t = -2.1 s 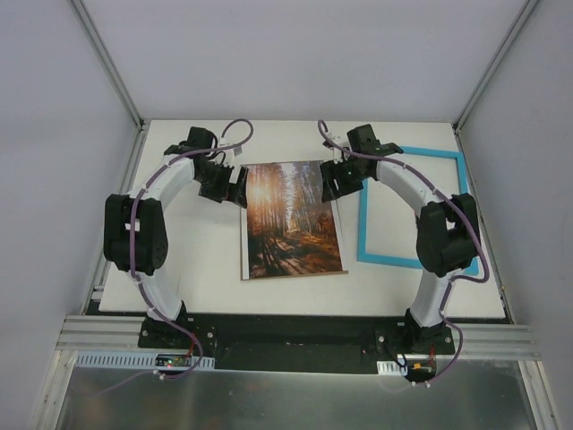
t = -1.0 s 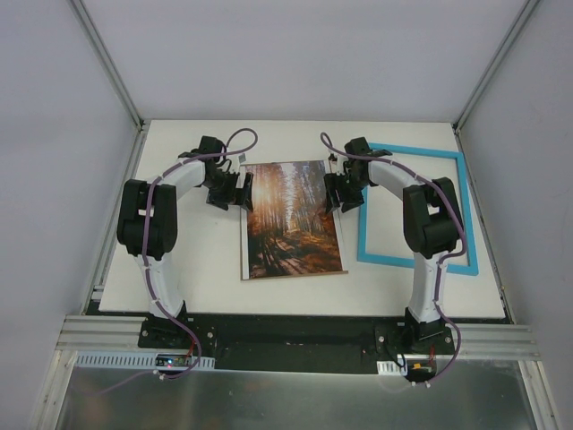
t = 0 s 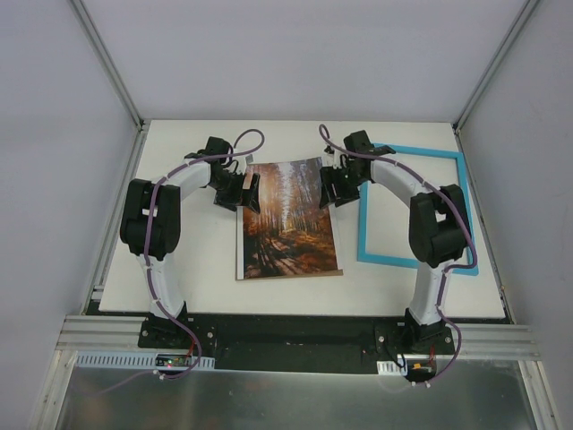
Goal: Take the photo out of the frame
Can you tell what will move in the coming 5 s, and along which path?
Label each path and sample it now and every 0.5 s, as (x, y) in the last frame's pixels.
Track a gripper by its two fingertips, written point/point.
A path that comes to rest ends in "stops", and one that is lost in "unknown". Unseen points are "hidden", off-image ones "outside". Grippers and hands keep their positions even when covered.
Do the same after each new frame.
clear plastic sheet: (287, 217) (287, 219) (287, 219) (288, 219) (312, 207) (352, 201) (398, 204) (410, 207) stops
robot's right gripper: (321, 207)/(334, 205) (325, 197)/(334, 201) (323, 192)/(327, 196) (326, 199)/(326, 199) (331, 192)/(331, 192) (396, 177)/(396, 177) (447, 184)/(447, 184) (451, 191)/(457, 194) (451, 185)/(464, 185) (365, 179)/(375, 171) (336, 187)/(346, 178)

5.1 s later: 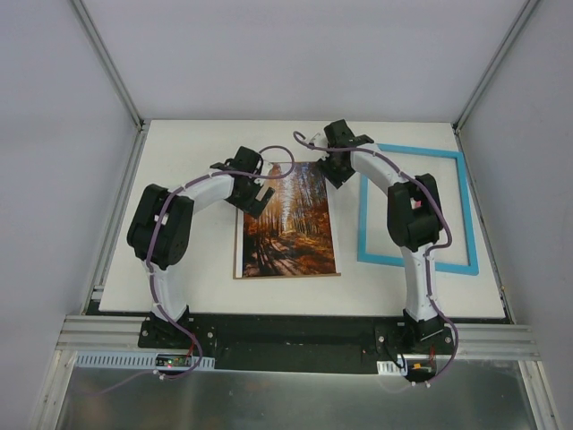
autumn forest photo: (286, 219) (284, 220) (282, 223) (282, 223) (282, 223) (283, 223) (284, 223) (284, 223) (284, 222) (284, 221) (306, 181)
robot's left gripper: (229, 201)/(253, 216) (226, 202)/(250, 217) (224, 206)/(248, 222) (223, 209)/(248, 224) (210, 206)/(236, 217) (206, 209)/(232, 221) (210, 210)/(236, 222) (211, 210)/(237, 222) (211, 210)/(237, 222) (213, 211)/(239, 223) (212, 206)/(238, 218)
robot's right gripper: (338, 185)/(347, 176) (340, 184)/(349, 173) (349, 195)/(358, 184) (353, 199)/(363, 188) (322, 191)/(334, 186) (322, 207)/(333, 207) (321, 211)/(331, 212) (321, 209)/(329, 211) (318, 208)/(323, 210) (313, 214)/(313, 214) (333, 178)/(333, 178)

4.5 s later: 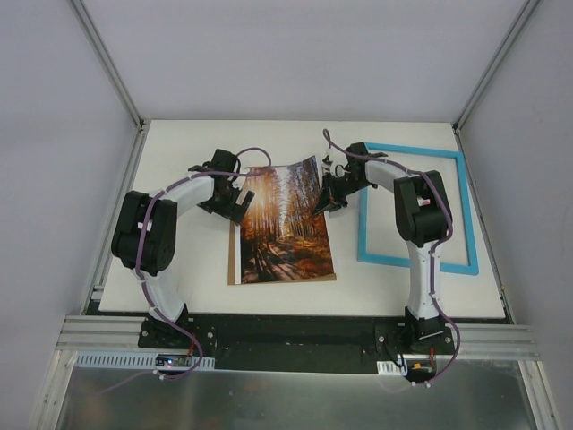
autumn forest photo: (284, 221) (308, 178) (343, 162) (350, 158) (355, 155) (357, 152) (357, 159) (355, 167) (322, 172) (297, 190) (297, 210)
brown backing board: (281, 225) (281, 225) (280, 222) (252, 222) (218, 222) (217, 222) (217, 222) (205, 220) (184, 219) (169, 219) (168, 219)
robot's left gripper: (213, 211)/(239, 223) (212, 207)/(238, 219) (210, 205)/(235, 220) (166, 201)/(192, 215) (174, 176)/(202, 191) (234, 193)/(256, 212) (246, 200)/(269, 217) (237, 198)/(260, 215) (207, 196)/(231, 211) (192, 195)/(218, 209) (199, 191)/(226, 203)
robot's right gripper: (313, 214)/(313, 214) (335, 174)/(335, 174) (360, 154)/(360, 154) (367, 145)/(367, 145) (370, 146)/(370, 146) (374, 147)/(374, 147) (374, 153)/(374, 153) (373, 158)/(373, 158) (334, 170)/(334, 170) (327, 182)/(327, 182) (328, 208)/(328, 208)

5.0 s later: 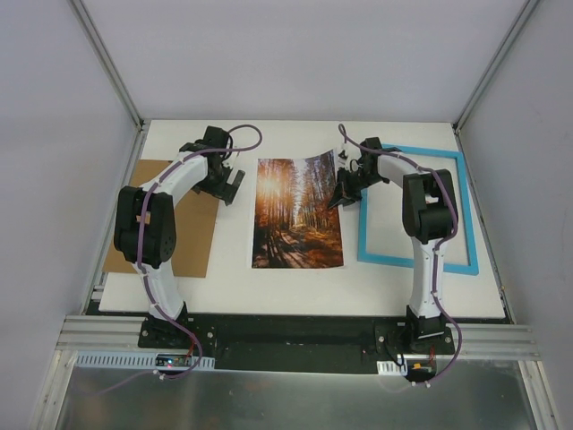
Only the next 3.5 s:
robot's left gripper: (200, 191)/(227, 203) (202, 193)/(229, 204) (204, 193)/(231, 204) (200, 184)/(229, 195) (190, 174)/(221, 188) (173, 187)/(207, 205) (165, 206)/(201, 224) (167, 216)/(202, 229)
robot's right gripper: (328, 208)/(328, 208) (328, 209)/(330, 210) (330, 206)/(338, 207) (341, 190)/(354, 188) (378, 180)/(410, 167) (421, 210)/(461, 201) (432, 223)/(474, 222) (435, 223)/(476, 228)

